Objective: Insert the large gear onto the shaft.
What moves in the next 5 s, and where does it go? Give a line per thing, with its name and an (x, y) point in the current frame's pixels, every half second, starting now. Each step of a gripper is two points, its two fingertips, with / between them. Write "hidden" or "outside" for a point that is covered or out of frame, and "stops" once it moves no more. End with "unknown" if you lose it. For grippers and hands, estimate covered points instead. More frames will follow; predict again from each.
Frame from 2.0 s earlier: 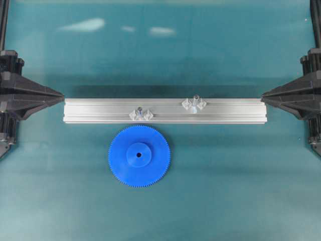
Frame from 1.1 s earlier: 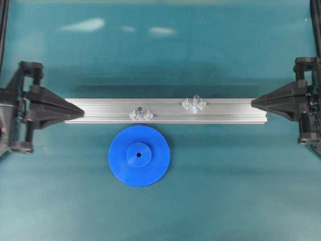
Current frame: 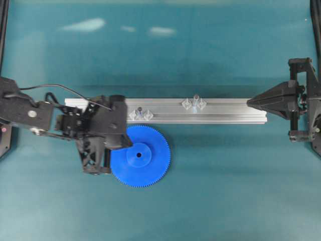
left gripper: (132, 143)/(131, 146) (141, 144)/(140, 148) (140, 148)/(139, 153) (139, 150)/(138, 156) (139, 150)/(138, 157) (139, 148)/(138, 159) (139, 142)/(137, 167) (140, 140)/(137, 170) (140, 140)/(137, 171) (140, 141)/(137, 169) (139, 143)/(137, 167)
right gripper: (247, 101)/(247, 104) (247, 101)/(247, 104) (247, 101)/(247, 104) (247, 101)/(247, 104) (250, 100)/(250, 103) (251, 100)/(251, 103) (252, 101)/(252, 104) (252, 101)/(252, 104) (253, 101)/(253, 104) stops

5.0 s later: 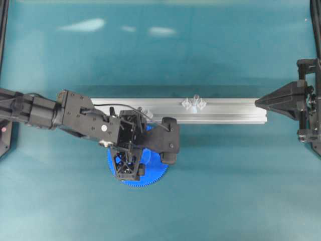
large blue gear: (138, 156) (138, 156) (137, 156) (137, 156) (138, 156) (138, 156) (162, 141) (178, 126) (190, 110) (195, 104) (195, 105)
left gripper: (139, 143)/(137, 167) (139, 143)/(137, 167) (139, 144)/(136, 168) (138, 144)/(136, 168) (139, 144)/(136, 168) (140, 143)/(137, 169) (164, 128)/(161, 154) (179, 113)/(176, 140) (192, 97)/(189, 124) (196, 91)/(193, 117) (197, 92)/(194, 118)

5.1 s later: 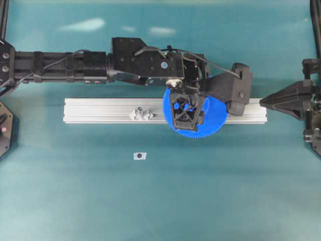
large blue gear: (195, 105) (196, 96) (200, 97) (196, 98) stops
left gripper: (197, 92)/(194, 118) (197, 83)/(195, 109) (201, 84)/(199, 109) (198, 85)/(196, 110) stops

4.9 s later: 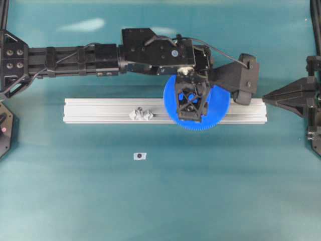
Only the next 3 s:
left gripper: (198, 84)/(196, 109) (198, 82)/(196, 107) (198, 83)/(195, 112) (198, 82)/(196, 114) (198, 77)/(198, 109) (186, 71)/(191, 103) (176, 70)/(183, 103)

